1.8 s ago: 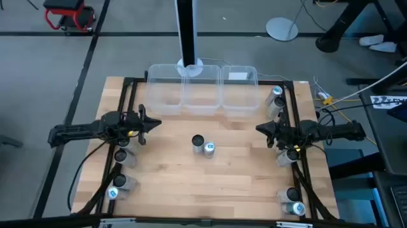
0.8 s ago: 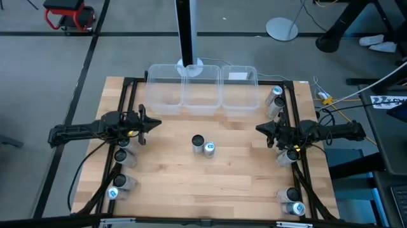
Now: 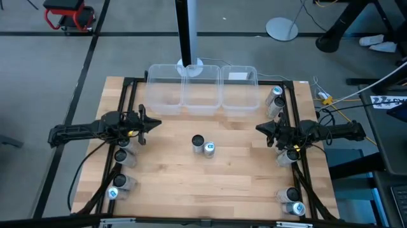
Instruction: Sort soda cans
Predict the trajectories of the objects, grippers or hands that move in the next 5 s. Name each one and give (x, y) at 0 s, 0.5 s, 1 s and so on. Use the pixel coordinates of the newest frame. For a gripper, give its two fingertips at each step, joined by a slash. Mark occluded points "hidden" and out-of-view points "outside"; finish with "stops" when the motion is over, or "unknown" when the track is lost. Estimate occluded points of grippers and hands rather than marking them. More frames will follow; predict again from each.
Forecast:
robot's left gripper: (161, 122)/(161, 123) (161, 122)/(161, 123) (161, 121)/(161, 122) (157, 115)/(157, 115) stops
robot's right gripper: (255, 128)/(256, 127) (255, 130)/(256, 128) (258, 125)/(259, 124) (262, 112)/(263, 111) (231, 116)/(231, 114) (212, 139)/(211, 138) (211, 148)/(206, 139) (213, 152)/(206, 136) (212, 152)/(207, 136) (209, 158)/(204, 143) (207, 157)/(203, 144)

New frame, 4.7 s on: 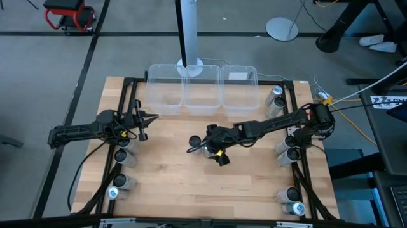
silver and blue soda can: (209, 150) (212, 145) (214, 140) (222, 126) (236, 96) (246, 81) (245, 79) (238, 82) (233, 84) (231, 84) (230, 82)
robot's right gripper: (207, 158)/(202, 143) (207, 155)/(204, 146) (210, 151)/(206, 142) (223, 130)/(221, 120) (236, 99)/(236, 88) (244, 81)/(246, 71) (240, 83)/(240, 74) (233, 85)/(233, 77) (228, 87)/(228, 78) (227, 88)/(227, 78) (226, 83)/(227, 71)

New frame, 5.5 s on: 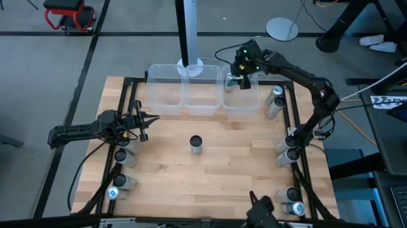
silver and blue soda can: (273, 96) (273, 96) (273, 96) (273, 96) (273, 96) (273, 96) (273, 96) (273, 96) (273, 96) (273, 91) (272, 78)
robot's right gripper: (233, 80)/(231, 67) (259, 76)/(258, 61) (270, 80)/(272, 66) (275, 91)/(278, 78) (271, 96)/(275, 85) (274, 94)/(278, 83) (273, 95)/(277, 84) (273, 98)/(276, 88) (274, 97)/(276, 89) (275, 93)/(277, 86) (276, 79)/(279, 71)

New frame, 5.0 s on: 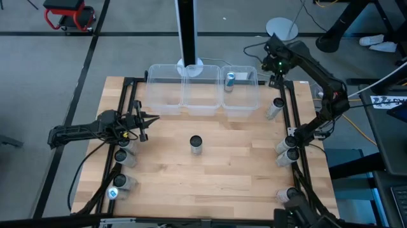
silver and blue soda can: (272, 78) (268, 61) (250, 64) (244, 76) (245, 81) stops
robot's right gripper: (276, 79)/(279, 71) (273, 63)/(276, 54) (255, 65)/(256, 55) (251, 79)/(250, 70) (246, 82)/(245, 74) (245, 84)/(244, 76) (244, 85)/(243, 75) (249, 83)/(247, 72) (236, 86)/(231, 74) (225, 124)/(217, 111) (235, 166)/(225, 154)

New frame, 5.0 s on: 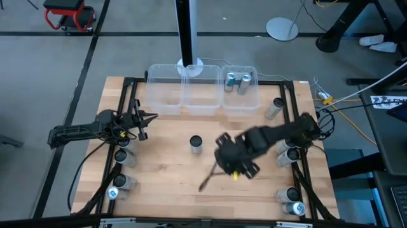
robot's right gripper: (235, 166)/(225, 154) (257, 197)/(247, 183) (283, 222)/(277, 204) outside/(278, 218) outside/(302, 218) outside/(305, 213) (305, 227)/(305, 210) outside/(304, 212) outside/(306, 211) (303, 219)/(303, 202) (300, 215)/(300, 198)

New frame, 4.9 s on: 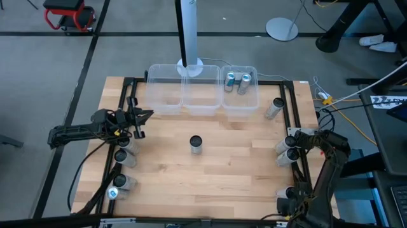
silver and blue soda can: hidden hidden hidden hidden hidden hidden hidden (251, 219) (236, 192) (225, 164) (228, 130)
robot's right gripper: (301, 216)/(301, 199) (296, 214)/(295, 197) (299, 217)/(298, 200) (296, 217)/(295, 201) (297, 215)/(296, 204) (299, 222)/(298, 209) outside/(289, 217) (263, 222)/(260, 209) (241, 195)/(235, 184) (235, 162)/(229, 153) (232, 122)/(228, 112)

